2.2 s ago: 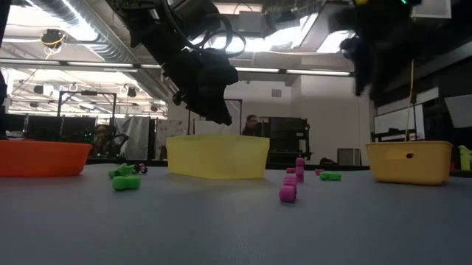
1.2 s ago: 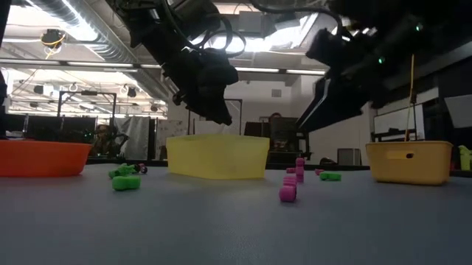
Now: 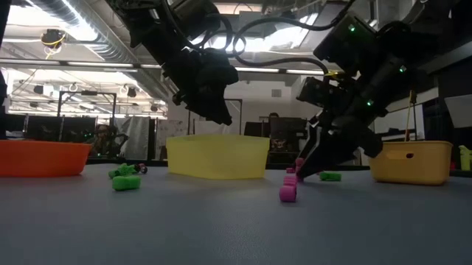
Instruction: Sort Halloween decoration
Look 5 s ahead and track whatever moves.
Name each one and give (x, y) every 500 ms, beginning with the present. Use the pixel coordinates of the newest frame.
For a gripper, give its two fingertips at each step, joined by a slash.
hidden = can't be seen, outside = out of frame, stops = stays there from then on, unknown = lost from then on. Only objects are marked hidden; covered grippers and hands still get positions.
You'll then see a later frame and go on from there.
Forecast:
pink toy piece: (299, 170) (299, 170) (298, 169) (272, 143) (232, 86) (226, 73) (230, 86) (236, 124) (241, 163) (242, 171) (242, 171)
robot's left gripper: (224, 123)/(230, 122) (224, 116)/(230, 115) (196, 64)/(200, 60) (142, 47)/(142, 42) (135, 36)/(134, 30) stops
robot's right gripper: (297, 176)/(294, 170) (296, 173)/(295, 171) (295, 172)/(294, 170) (275, 151)/(275, 150) (227, 78)/(228, 78) (224, 74)/(225, 72) (226, 81)/(227, 78) (226, 82)/(228, 77) (227, 83)/(230, 78) (241, 107)/(244, 102) (258, 122)/(258, 121)

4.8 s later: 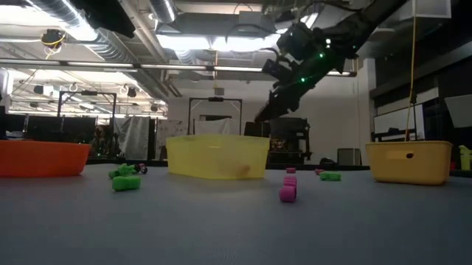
green toy piece: hidden hidden hidden hidden hidden hidden (229, 102) (222, 79) (214, 61) (211, 56) (211, 51)
robot's left gripper: (135, 36)/(134, 30) (135, 36)/(134, 30) (135, 36)/(134, 30) (136, 36)/(135, 29) (136, 36)/(135, 29) (141, 30)/(141, 22) outside outside (209, 41)/(207, 42) (215, 43)/(214, 45) (214, 43)/(214, 45)
robot's right gripper: (255, 121)/(256, 119) (255, 141)/(255, 138) (255, 167)/(255, 163) (254, 170)/(255, 166) (253, 167)/(254, 166) (255, 164)/(255, 164) (238, 115)/(238, 115) (224, 74)/(224, 75) (217, 57)/(217, 59) (216, 55)/(216, 57) (215, 42)/(215, 44)

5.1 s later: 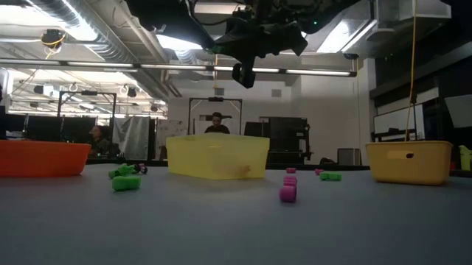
green toy piece: (211, 50) (211, 46) (212, 43) (210, 42) (192, 49) (103, 82) hidden hidden hidden hidden hidden
robot's left gripper: (215, 43)/(214, 45) (215, 41)/(215, 43) (215, 42)/(215, 43) (215, 43)/(215, 43) (204, 43)/(204, 43) (107, 88)/(106, 86) (57, 95)/(56, 94) (59, 95)/(57, 95) (105, 98)/(114, 97) (133, 108)/(144, 107) (136, 140)/(146, 141)
robot's right gripper: (215, 42)/(215, 44) (214, 41)/(214, 43) (214, 37)/(214, 39) (214, 39)/(213, 41) (220, 40)/(218, 57) (227, 84)/(229, 95) (227, 88)/(230, 98) (227, 88)/(230, 99) (236, 86)/(238, 96) (260, 71)/(260, 81) (277, 82)/(276, 91)

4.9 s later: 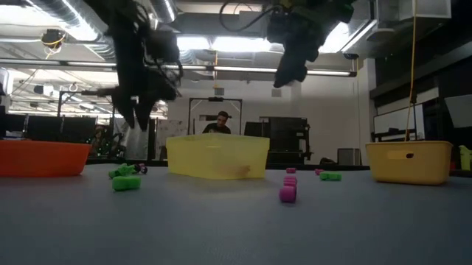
pink toy piece: (142, 168) (142, 168) (142, 168) (142, 168) (150, 157) (170, 135) (189, 120) (195, 116) hidden hidden hidden
robot's left gripper: (136, 130)/(146, 131) (139, 170)/(148, 172) (139, 172)/(147, 174) (142, 173)/(144, 173) (148, 160)/(150, 160) (173, 132)/(174, 131) (202, 116)/(203, 115) (203, 114)/(204, 113) stops
robot's right gripper: (276, 77)/(275, 86) (279, 95)/(278, 102) (275, 94)/(275, 101) (275, 94)/(275, 101) (275, 94)/(275, 101) (276, 95)/(275, 101) (276, 95)/(275, 101) (276, 94)/(275, 101) (276, 95)/(275, 101) (307, 122)/(305, 128) (331, 162)/(327, 165)

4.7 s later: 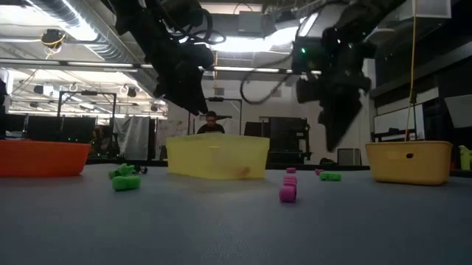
green toy piece: (330, 177) (330, 177) (330, 177) (330, 177) (328, 176) (314, 165) (290, 132) (266, 98) (246, 70) (245, 68) (244, 67)
robot's left gripper: (200, 115)/(207, 111) (200, 114)/(207, 111) (200, 114)/(207, 111) (200, 114)/(207, 111) (200, 114)/(206, 111) (218, 99)/(222, 97) (223, 86)/(221, 86) (239, 60)/(236, 62) stops
robot's right gripper: (332, 146)/(329, 151) (327, 161)/(322, 165) (326, 171)/(319, 169) (333, 183)/(325, 180) (331, 184)/(326, 183) (314, 169)/(311, 168) (279, 124)/(277, 125) (243, 73)/(241, 77) (241, 64)/(240, 70) (237, 59)/(236, 64) (237, 59)/(237, 65)

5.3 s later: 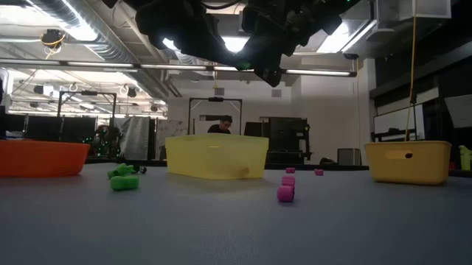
green toy piece: (243, 66) (228, 77) (198, 91) (146, 110) (95, 129) (63, 141) hidden hidden hidden hidden hidden
robot's left gripper: (238, 60)/(237, 60) (237, 61)/(236, 61) (189, 81)/(188, 78) (55, 105)/(53, 102) (55, 116)/(53, 116) (59, 116)/(56, 117) (80, 120)/(79, 118) (147, 92)/(145, 81) (135, 57)/(111, 29) (1, 176)/outside outside
robot's right gripper: (237, 59)/(237, 65) (238, 53)/(236, 72) (270, 82)/(268, 99) (269, 94)/(267, 106) (270, 94)/(268, 107) (270, 95)/(268, 107) (270, 95)/(269, 107) (270, 95)/(269, 107) (271, 95)/(269, 107) (273, 100)/(271, 111) (272, 101)/(271, 111)

